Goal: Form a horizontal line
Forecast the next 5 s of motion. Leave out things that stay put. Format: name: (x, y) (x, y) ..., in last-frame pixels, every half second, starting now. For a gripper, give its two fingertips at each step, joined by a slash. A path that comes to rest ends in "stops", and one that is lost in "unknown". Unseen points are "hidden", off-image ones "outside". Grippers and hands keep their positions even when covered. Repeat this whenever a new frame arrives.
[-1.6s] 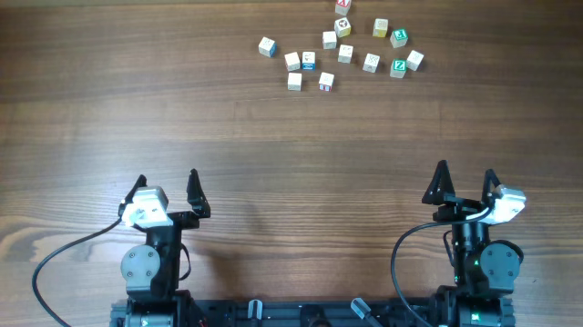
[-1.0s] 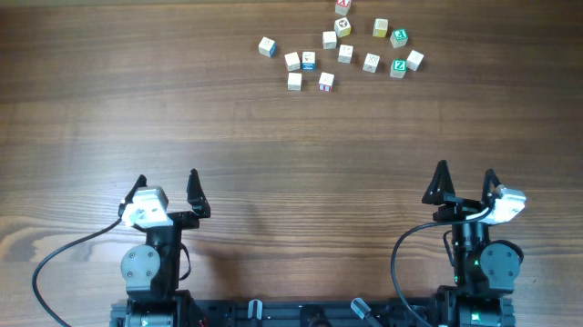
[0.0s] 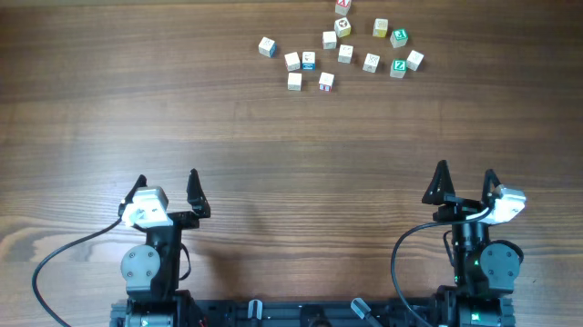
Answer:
robot's left gripper: (144, 177)/(192, 172) (144, 177)/(192, 172) (144, 177)/(192, 172) (144, 177)/(192, 172) (147, 176)/(195, 172) (177, 173)/(221, 180) (183, 189)/(226, 196) (186, 187)/(229, 193) (194, 191)/(235, 199) (197, 176)/(236, 177) (195, 128)/(238, 125)

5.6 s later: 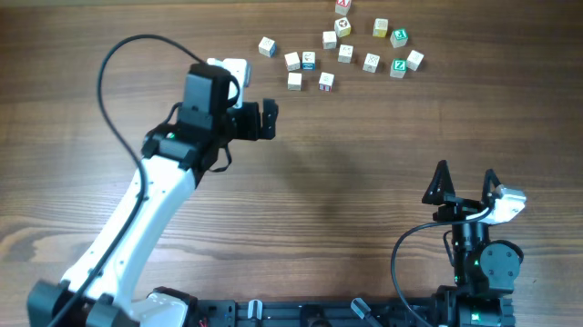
robot's left gripper: (231, 105)/(276, 110) (249, 71)/(292, 77) (268, 70)/(306, 76) (274, 75)/(310, 81) (278, 79)/(309, 84) (287, 79)/(302, 82) (291, 81)/(299, 83) (284, 103)/(293, 104) (288, 115)/(297, 113) (290, 133)/(312, 121) (282, 115)/(324, 114)

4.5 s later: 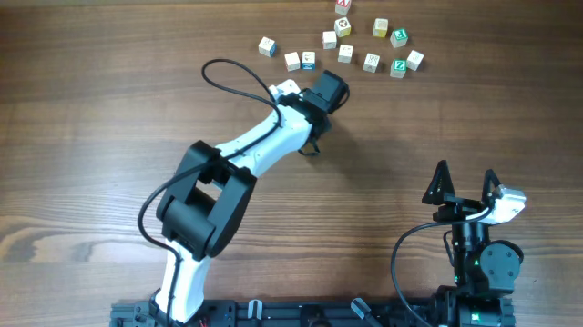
robot's left gripper: (290, 133)/(312, 121) (282, 115)/(324, 114) (285, 106)/(307, 140) (298, 100)/(309, 139) (300, 114)/(308, 146) (302, 117)/(308, 143) (305, 129)/(306, 133) (304, 128)/(307, 132) (299, 126)/(306, 130) (286, 123)/(296, 125) (283, 126)/(294, 127)

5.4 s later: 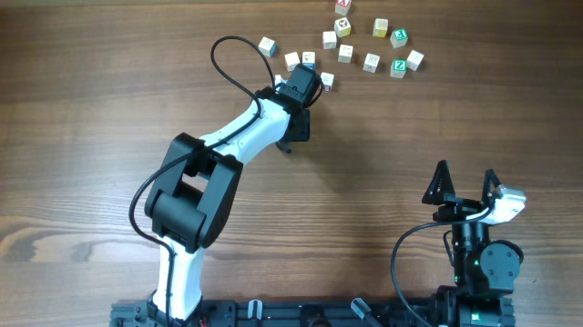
robot's left gripper: (277, 130)/(297, 131) (268, 128)/(308, 130) (251, 111)/(298, 115) (205, 147)/(255, 152) (189, 168)/(242, 172) (157, 208)/(211, 202) (139, 219)/(196, 204) stops

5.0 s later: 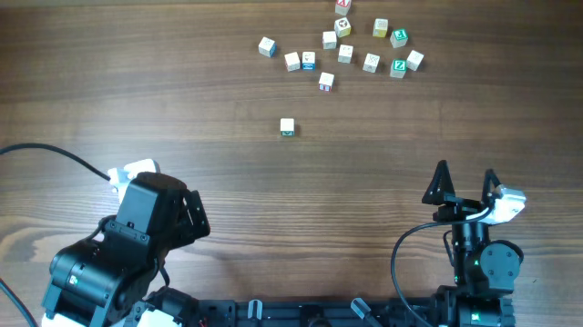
robot's right gripper: (442, 162)/(487, 170) (442, 162)/(487, 170) (442, 160)/(471, 169) (422, 162)/(451, 166) (421, 119)/(460, 132) (363, 83)/(406, 88) (338, 67)/(381, 70) (322, 61)/(360, 72) (312, 60)/(347, 71) (304, 72)/(341, 74) (304, 86)/(333, 73)

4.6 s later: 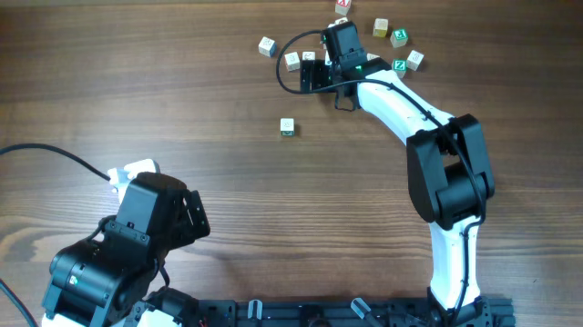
white block with red-blue side: hidden hidden (326, 82) (326, 82) hidden hidden hidden hidden hidden (312, 130) hidden
robot's right gripper: (304, 77)/(341, 75) (307, 85)/(336, 72) (317, 90)/(340, 75) (322, 87)/(335, 76) (327, 87)/(338, 80) (315, 79)/(353, 71) (308, 72)/(340, 77) (317, 75)/(339, 79) (326, 81)/(336, 83) (315, 124)/(326, 125) (306, 133)/(317, 134)

